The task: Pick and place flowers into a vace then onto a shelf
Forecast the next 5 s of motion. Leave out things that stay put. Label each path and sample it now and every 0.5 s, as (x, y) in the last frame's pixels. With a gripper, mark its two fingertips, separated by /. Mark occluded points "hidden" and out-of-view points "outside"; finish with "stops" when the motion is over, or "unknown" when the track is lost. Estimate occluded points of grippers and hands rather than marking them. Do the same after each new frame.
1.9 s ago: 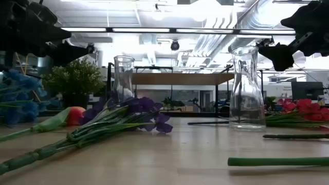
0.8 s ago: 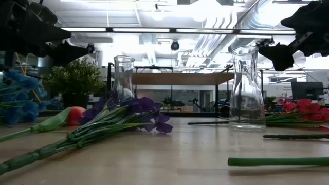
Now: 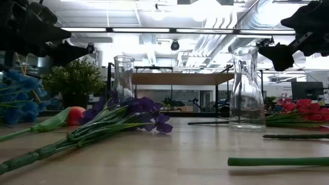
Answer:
left gripper: (71, 34)/(89, 50) (71, 34)/(89, 50) (71, 34)/(89, 50) (79, 31)/(95, 48) (73, 4)/(86, 38) outside outside outside outside outside outside
right gripper: (281, 22)/(259, 50) (292, 11)/(258, 27) (301, 2)/(265, 5) outside outside outside outside outside outside outside outside

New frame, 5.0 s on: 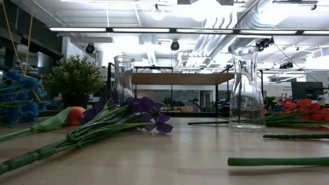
blue flower bunch: (16, 99) (16, 99) (16, 99) (16, 99) (17, 99) (20, 99) (22, 100) (23, 100) (25, 78) (17, 45) (23, 28)

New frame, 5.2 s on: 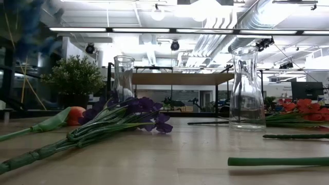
blue flower bunch: (28, 25) (73, 8) hidden hidden (70, 8) (73, 11) (72, 11) (66, 10) (70, 9) hidden hidden

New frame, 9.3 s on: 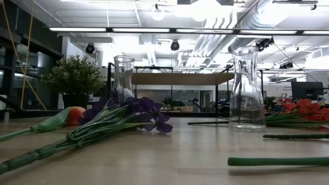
blue flower bunch: hidden hidden hidden (124, 7) (118, 6) (121, 11) (123, 13) (125, 14) (126, 15) (126, 17) (125, 19)
left gripper: outside outside outside outside outside outside outside outside (133, 0)/(132, 2) (131, 9)/(130, 11) (129, 17)/(128, 20)

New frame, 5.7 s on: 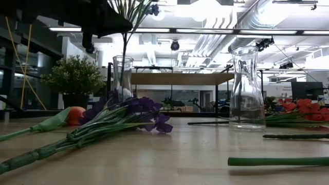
blue flower bunch: (129, 22) (129, 22) (129, 24) (130, 24) (130, 25) (130, 27) (130, 27) (131, 27) (131, 29) (131, 33) (131, 37)
left gripper: (132, 25)/(131, 28) (133, 25)/(131, 29) (133, 25)/(131, 29) (133, 27)/(132, 32) (133, 29)/(131, 34) (133, 31)/(131, 36) (133, 32)/(131, 37) (133, 33)/(131, 38) (129, 30)/(128, 38) (122, 26)/(122, 38) (115, 22)/(116, 38)

